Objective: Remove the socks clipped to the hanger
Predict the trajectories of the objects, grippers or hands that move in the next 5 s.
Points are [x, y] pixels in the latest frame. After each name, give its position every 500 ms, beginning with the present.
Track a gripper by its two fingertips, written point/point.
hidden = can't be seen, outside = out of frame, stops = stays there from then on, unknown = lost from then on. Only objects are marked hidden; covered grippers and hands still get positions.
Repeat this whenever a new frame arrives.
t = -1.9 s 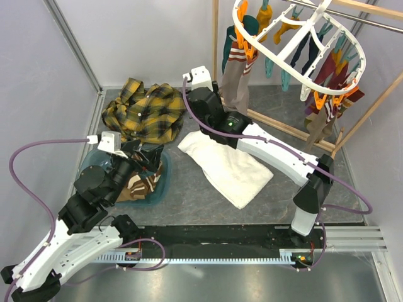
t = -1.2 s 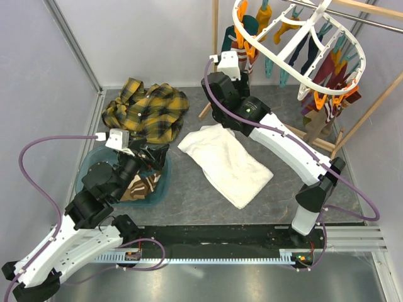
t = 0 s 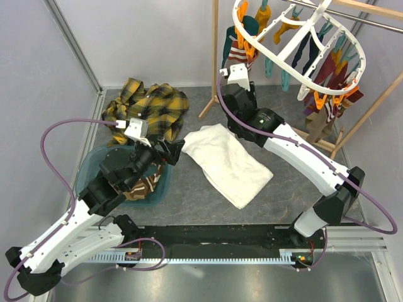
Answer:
beige sock with red stripes: [244, 86] [243, 86] [249, 91] [252, 99] [255, 99] [255, 102] [254, 107] [257, 107] [259, 108] [259, 110] [261, 116]
beige sock with red stripes: [232, 74] [232, 74] [234, 75] [238, 83] [250, 88] [250, 88] [246, 83] [247, 84] [247, 85] [246, 86] [243, 89]
dark green sock: [231, 50] [231, 50] [232, 52] [234, 61] [235, 72] [237, 69] [233, 67] stops
green reindeer sock: [246, 41] [246, 41] [245, 41] [240, 51] [234, 62] [235, 61] [234, 57] stops
robot's left gripper: [163, 134]/[183, 139] [166, 134]/[186, 140] [185, 120]/[205, 127] [216, 60]/[236, 66] [236, 51]/[256, 58] [225, 78]/[246, 86] [216, 120]/[233, 134] [235, 122]/[249, 137] [248, 128]/[248, 128] [247, 135]/[247, 135] [250, 144]/[250, 144]
robot's right gripper: [236, 101]/[250, 98] [242, 96]/[243, 96] [255, 103]/[255, 103] [253, 112]/[253, 112] [251, 109]/[251, 109] [254, 113]/[254, 113] [254, 116]/[254, 116] [254, 116]/[254, 116] [257, 116]/[257, 116] [263, 116]/[273, 115] [263, 80]/[281, 79]

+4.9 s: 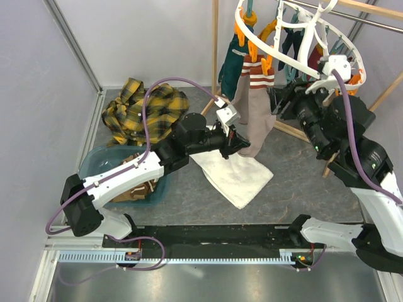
beige sock with red stripes: [260, 113] [264, 124] [260, 126] [256, 129] [254, 123] [255, 124] [255, 121] [255, 120] [256, 118] [255, 116] [253, 116]
beige sock with red stripes: [244, 88] [242, 91] [244, 96] [237, 96] [240, 94] [242, 93] [235, 84] stops
green reindeer sock: [232, 57] [233, 57] [235, 60] [235, 61] [235, 59] [234, 59] [236, 51] [238, 50] stops
robot's left gripper: [249, 143]/[249, 143] [252, 155]/[252, 155] [250, 161]/[250, 161] [251, 161]/[251, 161] [249, 155]/[249, 155] stops
robot's right gripper: [269, 87]/[284, 86] [255, 69]/[278, 67] [263, 61]/[285, 60] [263, 64]/[283, 62] [257, 72]/[278, 66] [249, 80]/[269, 72] [247, 75]/[266, 66] [245, 73]/[264, 64] [245, 68]/[263, 59] [244, 66]/[260, 59] [242, 64]/[260, 59]

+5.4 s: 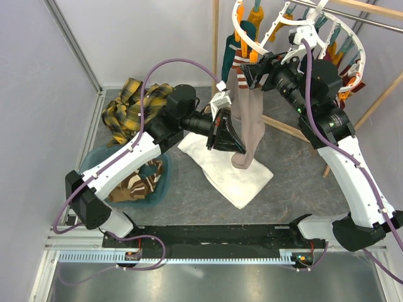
beige sock with red stripes: [250, 116] [253, 119] [248, 161] [242, 154] [177, 142] hidden hidden hidden [122, 187] [114, 185] [114, 184]
beige sock with red stripes: [236, 83] [234, 80] [234, 77] [234, 76] [235, 82] [241, 88] [244, 91] [246, 93] [245, 92] stops
dark green sock: [229, 62] [228, 58] [231, 55] [229, 54] [228, 60] [229, 65] [232, 69] stops
green reindeer sock: [239, 49] [238, 46] [240, 45] [238, 45] [236, 48] [234, 53] [232, 58] [231, 61] [231, 60] stops
robot's left gripper: [246, 151]/[246, 151] [245, 153]/[245, 153] [245, 155]/[245, 155] [237, 147]/[237, 147] [176, 117]/[176, 117] [110, 130]/[110, 130] [104, 155]/[104, 155] [116, 180]/[116, 180] [113, 172]/[123, 159] [104, 164]/[118, 145] [115, 149]/[132, 137]
robot's right gripper: [243, 64]/[261, 60] [244, 60]/[260, 56] [254, 51]/[254, 51] [251, 57]/[263, 55] [258, 98]/[282, 91] [261, 120]/[285, 111] [256, 122]/[280, 113] [257, 120]/[280, 112] [253, 119]/[276, 113] [231, 101]/[252, 102] [233, 97]/[235, 98]

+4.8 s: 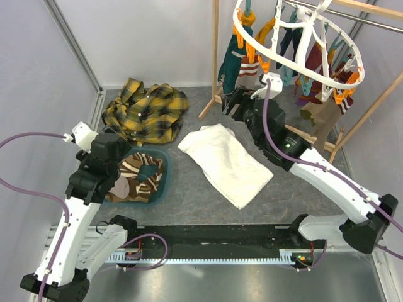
beige sock with red stripes: [246, 89] [247, 92] [249, 98] [248, 101] [247, 103] [247, 106] [243, 122] [226, 148] [192, 155] [157, 165] [135, 171]
dark green sock: [233, 69] [234, 70] [238, 73] [238, 76] [237, 76] [237, 75] [240, 77] [248, 81] [249, 79] [245, 77] [240, 75]
green reindeer sock: [231, 58] [231, 59] [231, 61] [233, 64] [233, 64] [233, 64] [234, 65] [236, 68] [235, 67] [233, 65] [232, 64]
robot's left gripper: [104, 156]/[121, 140] [144, 136]/[160, 133] [170, 79]/[186, 83] [225, 62]/[241, 68] [251, 50]/[268, 57] [264, 53]/[265, 54] [249, 61]/[263, 66] [202, 106]/[219, 111] [113, 126]/[136, 131] [98, 134]/[121, 138] [96, 134]/[120, 138]
robot's right gripper: [224, 95]/[243, 98] [240, 100]/[240, 100] [242, 109]/[242, 109] [239, 111]/[239, 111] [238, 111]/[238, 111] [239, 111]/[239, 111] [242, 121]/[242, 121] [229, 133]/[229, 133] [175, 140]/[176, 140] [125, 158]/[129, 155] [136, 156]/[152, 146]

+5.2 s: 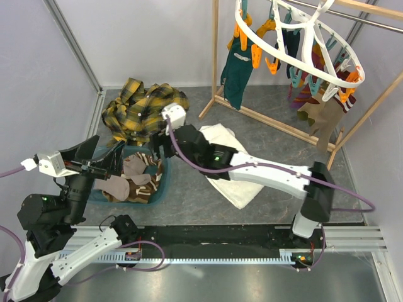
dark green sock: [239, 76] [239, 76] [239, 75] [238, 73] [243, 79] [247, 86] [252, 91] [252, 91] [251, 91] [251, 94] [245, 110]
green reindeer sock: [233, 64] [232, 64] [231, 64] [232, 64] [232, 64] [238, 68] [246, 71] [242, 73] [240, 75] [241, 75] [249, 73]
robot's left gripper: [99, 134]/[123, 139] [121, 134]/[146, 138] [136, 133]/[161, 139] [144, 134]/[168, 142] [168, 116]/[190, 128] [203, 65]/[225, 76] [238, 52]/[258, 62] [256, 44]/[274, 58] [270, 48]/[272, 49] [267, 45]/[275, 51] [258, 62]/[272, 72]
robot's right gripper: [149, 143]/[167, 133] [205, 106]/[230, 106] [226, 88]/[253, 91] [235, 81]/[237, 81] [239, 89]/[239, 89] [241, 97]/[241, 97] [244, 100]/[244, 100] [245, 100]/[245, 100] [243, 101]/[243, 101] [243, 108]/[243, 108] [240, 115]/[240, 115]

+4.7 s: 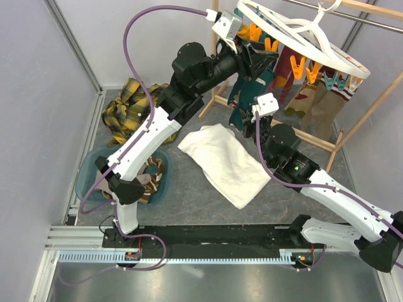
dark green sock: [251, 97] [238, 121] [188, 149] [132, 159] [129, 179] [132, 175] stops
green reindeer sock: [242, 76] [253, 70] [245, 70] [239, 64] [239, 66] [240, 66] [243, 69] [245, 65] [241, 63] [240, 63] [250, 74]
robot's left gripper: [267, 45]/[278, 54] [242, 69]/[258, 80] [155, 90]/[176, 99] [104, 113]/[126, 121] [106, 117]/[128, 124] [119, 118]/[141, 126] [125, 118]/[147, 126] [138, 116]/[159, 125] [145, 115]/[165, 125] [174, 88]/[194, 97] [201, 100]/[217, 111]
robot's right gripper: [242, 108]/[242, 108] [233, 124]/[233, 124] [188, 146]/[188, 146] [125, 157]/[128, 155] [125, 171]/[136, 161] [148, 134]/[165, 126] [201, 96]/[224, 99] [229, 76]/[251, 83] [242, 80]/[243, 80] [241, 85]/[241, 85] [252, 94]/[252, 94]

